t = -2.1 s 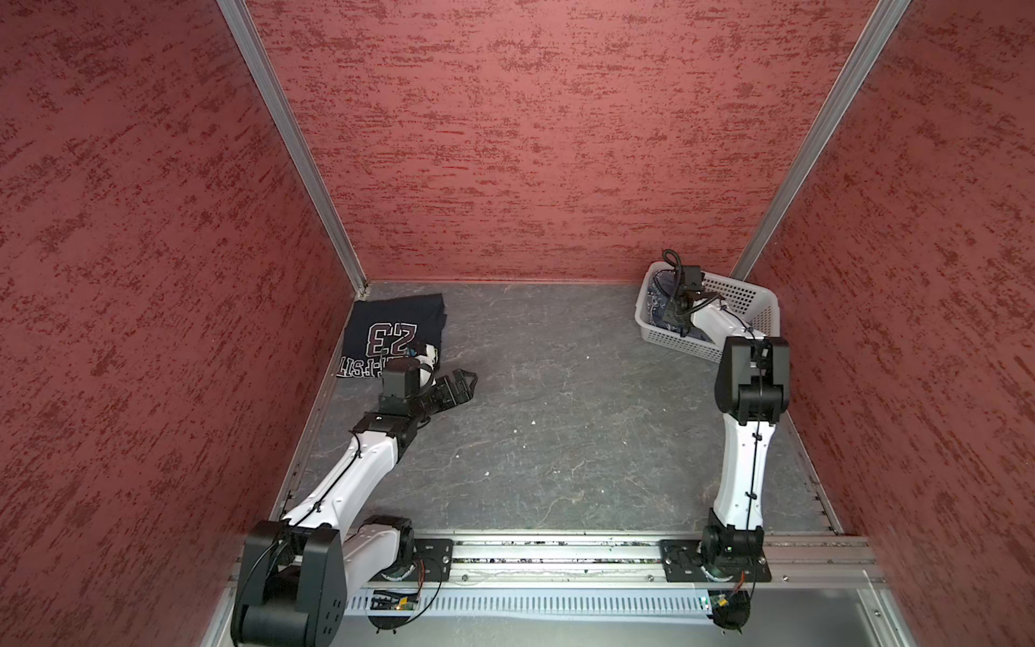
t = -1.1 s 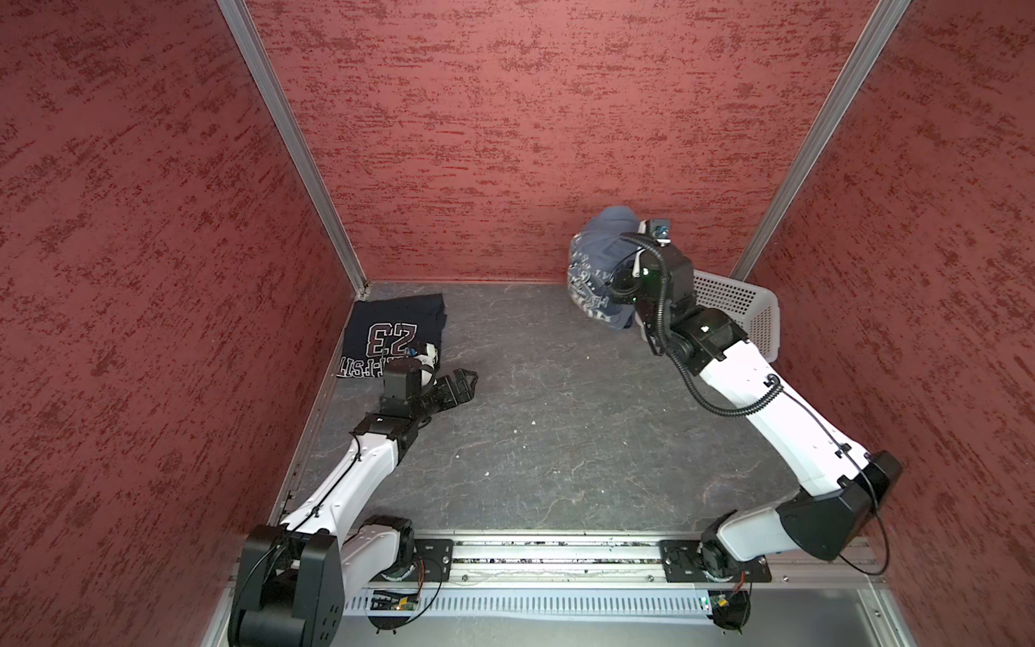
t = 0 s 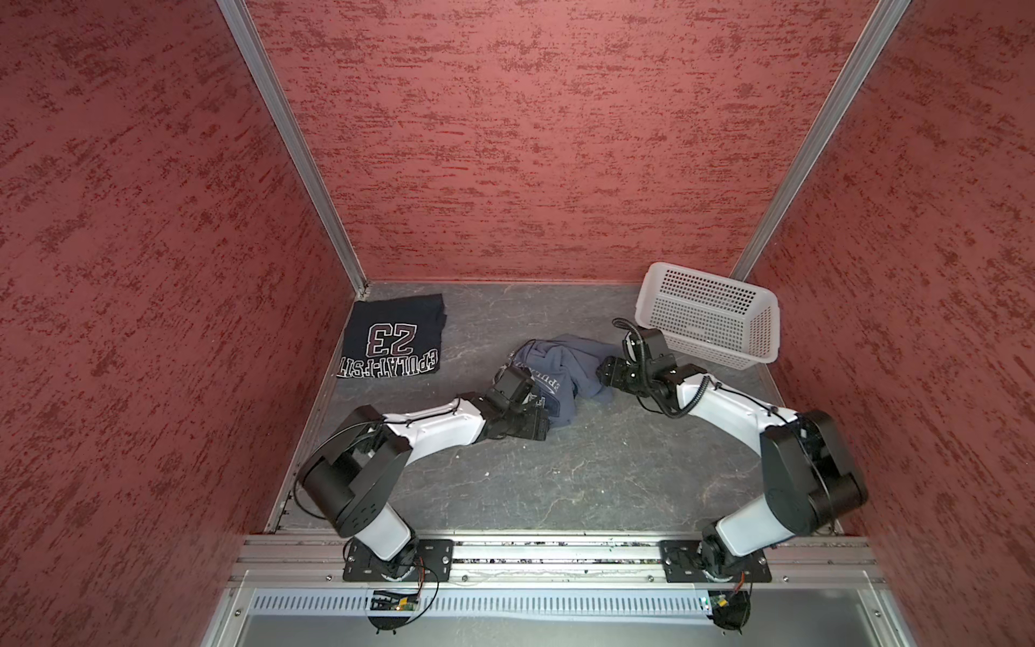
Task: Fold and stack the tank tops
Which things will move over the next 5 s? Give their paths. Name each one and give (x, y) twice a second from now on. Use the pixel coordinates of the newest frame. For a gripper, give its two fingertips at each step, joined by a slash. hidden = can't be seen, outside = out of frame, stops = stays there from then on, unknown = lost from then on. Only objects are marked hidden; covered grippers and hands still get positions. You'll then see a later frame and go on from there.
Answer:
blue-grey tank top: (561, 375) (562, 369) (546, 366) (541, 392) (545, 409) (545, 409) (545, 409) (566, 411) stops
robot's left gripper: (516, 421)/(547, 426) (522, 407)/(523, 407) (497, 330)/(498, 330) (475, 346)/(501, 342) (437, 407)/(471, 400) (433, 401)/(459, 399) (436, 372)/(457, 372) (504, 384)/(525, 387) (545, 388)/(561, 391) (547, 394)/(557, 397) (545, 401)/(546, 401)
robot's right gripper: (595, 372)/(618, 379) (589, 371)/(589, 371) (642, 303)/(642, 303) (626, 333)/(626, 333) (633, 367)/(633, 367) (634, 370)/(634, 370) (638, 370)/(638, 370) (655, 334)/(655, 334) (650, 349)/(650, 349) stops

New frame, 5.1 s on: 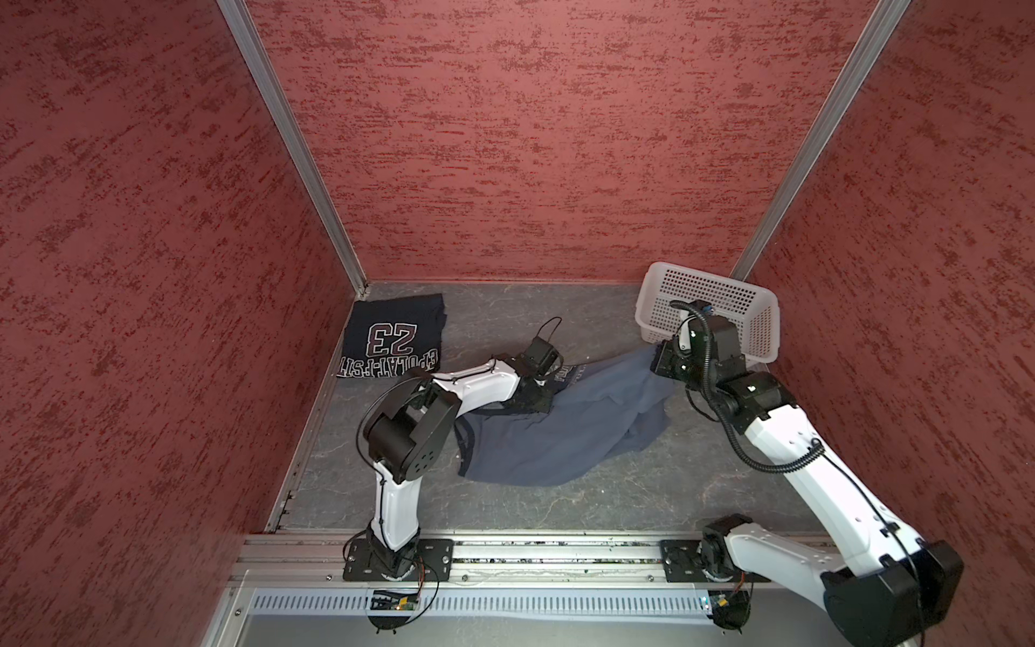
blue-grey tank top: (566, 419) (543, 417) (535, 424) (532, 424) (534, 419) (536, 418) (539, 419) stops
robot's left gripper: (539, 403)/(539, 404) (503, 394)/(503, 394) (490, 406)/(491, 406) (487, 404)/(487, 404) (491, 400)/(491, 400) (491, 392)/(499, 392) (494, 396)/(510, 397) (503, 404)/(519, 408) (511, 405)/(516, 407) (512, 415)/(519, 418) (511, 410)/(511, 410)
robot's right gripper: (657, 348)/(657, 348) (643, 361)/(643, 361) (619, 369)/(636, 374) (617, 399)/(628, 402) (626, 378)/(626, 378) (638, 352)/(638, 352) (654, 357)/(654, 357) stops

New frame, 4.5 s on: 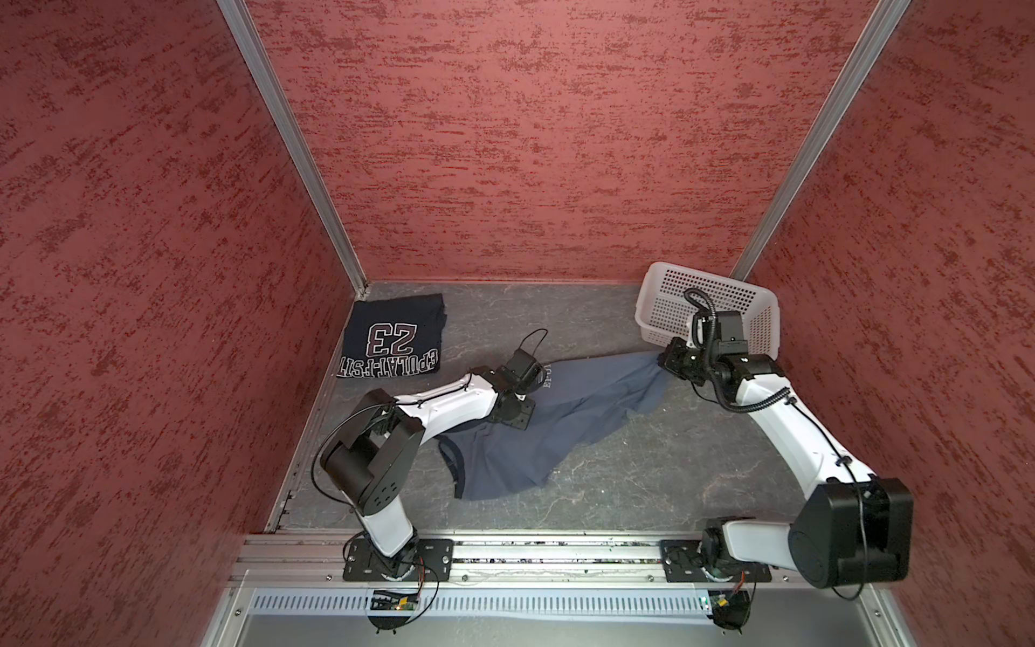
blue-grey tank top: (540, 419) (545, 419) (554, 419) (578, 421) (576, 421) (575, 418) (572, 412) (571, 415) (571, 416) (571, 422) (568, 427)
robot's left gripper: (512, 415)/(519, 418) (511, 410)/(511, 410) (514, 409)/(526, 413) (561, 395)/(576, 401) (561, 398)/(587, 421) (546, 361)/(561, 369) (535, 364)/(557, 372) (552, 393)/(567, 395) (558, 388)/(562, 388) (529, 379)/(529, 379) (485, 445)/(485, 445)
robot's right gripper: (658, 357)/(658, 357) (659, 357)/(659, 357) (668, 342)/(668, 342) (673, 346)/(673, 346) (677, 345)/(677, 345) (677, 345)/(677, 345) (674, 349)/(674, 349) (672, 349)/(672, 349) (672, 354)/(672, 354) (679, 355)/(679, 355) (651, 385)/(656, 389)

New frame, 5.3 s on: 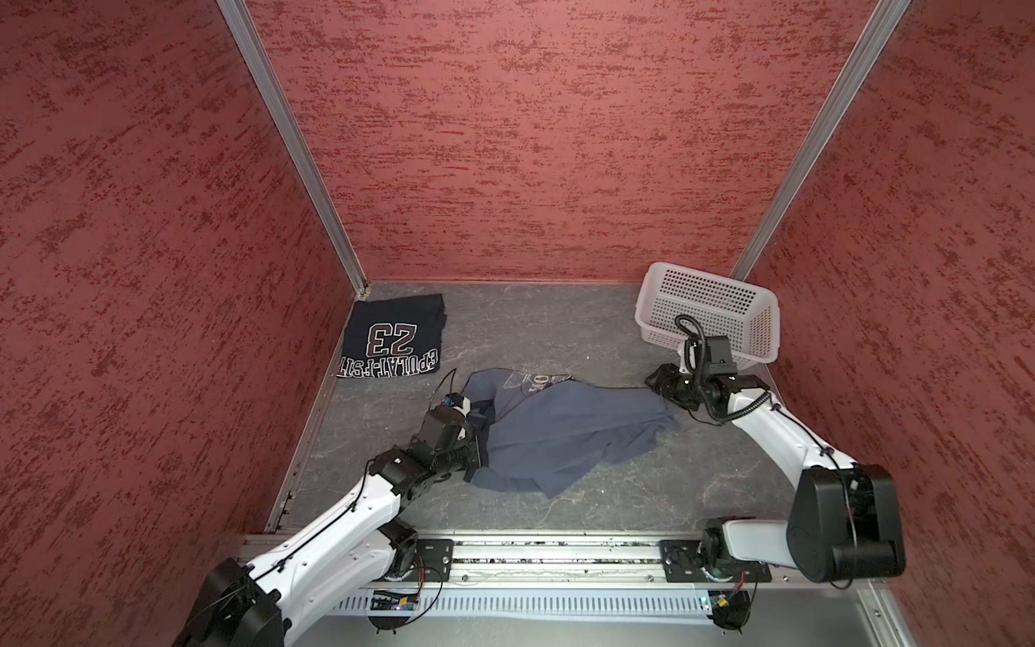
blue-grey tank top: (563, 429) (563, 430) (566, 426) (562, 365) (553, 322) (543, 340) (556, 408) (560, 425) (560, 425) (559, 424) (553, 416)
robot's left gripper: (484, 445)/(484, 445) (482, 440)/(482, 440) (482, 437)/(482, 437) (461, 337)/(461, 337) (412, 239)/(412, 239) (393, 265)/(393, 265) (467, 308)/(483, 305) (424, 357)/(453, 345) (426, 397)/(443, 387) (438, 391)/(440, 389) (423, 296)/(429, 294)
robot's right gripper: (645, 381)/(659, 389) (647, 401)/(659, 408) (655, 390)/(655, 390) (699, 294)/(699, 294) (732, 200)/(732, 200) (739, 244)/(739, 244) (643, 310)/(650, 315) (640, 323)/(661, 335) (620, 386)/(642, 395) (624, 390)/(646, 399) (627, 408)/(651, 418)

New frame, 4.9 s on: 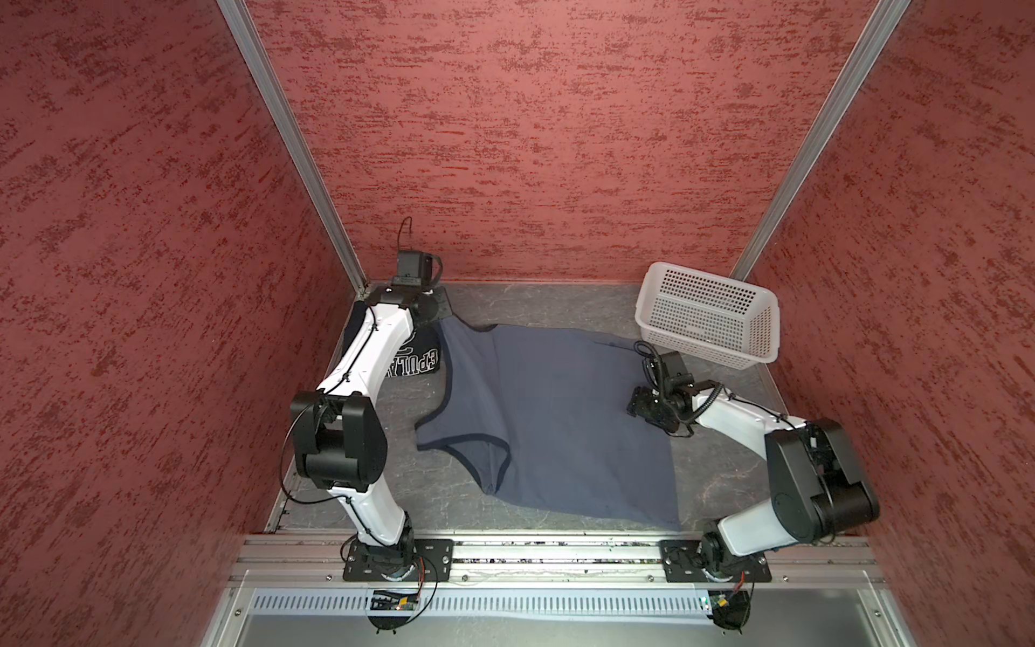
blue-grey tank top: (555, 419) (545, 406) stops
robot's left gripper: (435, 310)/(435, 310) (404, 347)/(437, 335) (412, 411)/(433, 399) (430, 403)/(440, 394) (407, 386)/(407, 385) (381, 399)/(382, 395) (387, 399)/(389, 395) (379, 403)/(381, 399) (382, 413)/(392, 389) (461, 449)/(492, 443) (461, 455)/(485, 453)
robot's right gripper: (627, 408)/(650, 418) (627, 402)/(650, 412) (605, 426)/(628, 433) (606, 425)/(629, 432) (607, 422)/(631, 429) (617, 417)/(641, 425) (602, 453)/(628, 456) (609, 471)/(633, 478) (627, 467)/(652, 477) (622, 457)/(647, 464) (583, 467)/(608, 469)

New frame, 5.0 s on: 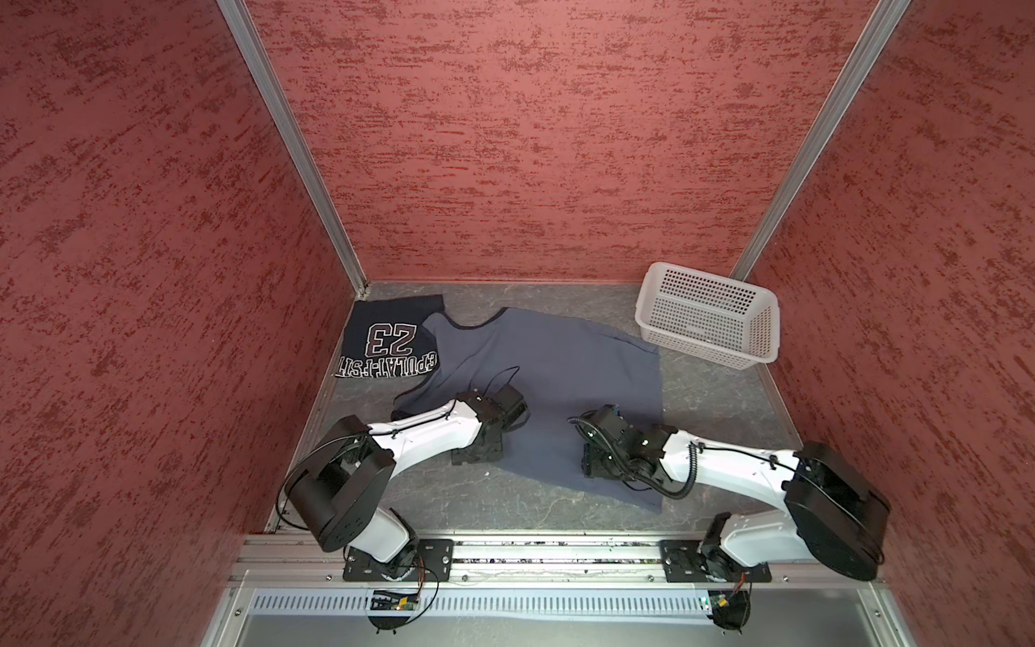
robot's left gripper: (461, 455)/(485, 453) (439, 466)/(455, 462) (470, 467)/(495, 463) (477, 469)/(488, 467) (486, 469)/(487, 469) (489, 443)/(490, 443) (479, 447)/(500, 452) (500, 439)/(522, 439) (498, 469)/(518, 469) (411, 440)/(430, 422) (413, 442)/(415, 439)
robot's right gripper: (583, 467)/(608, 469) (596, 454)/(620, 460) (603, 459)/(629, 464) (609, 455)/(634, 460) (611, 452)/(636, 458) (624, 444)/(649, 452) (630, 447)/(655, 454) (615, 449)/(641, 454) (629, 444)/(655, 451) (635, 442)/(662, 450) (638, 441)/(665, 450)

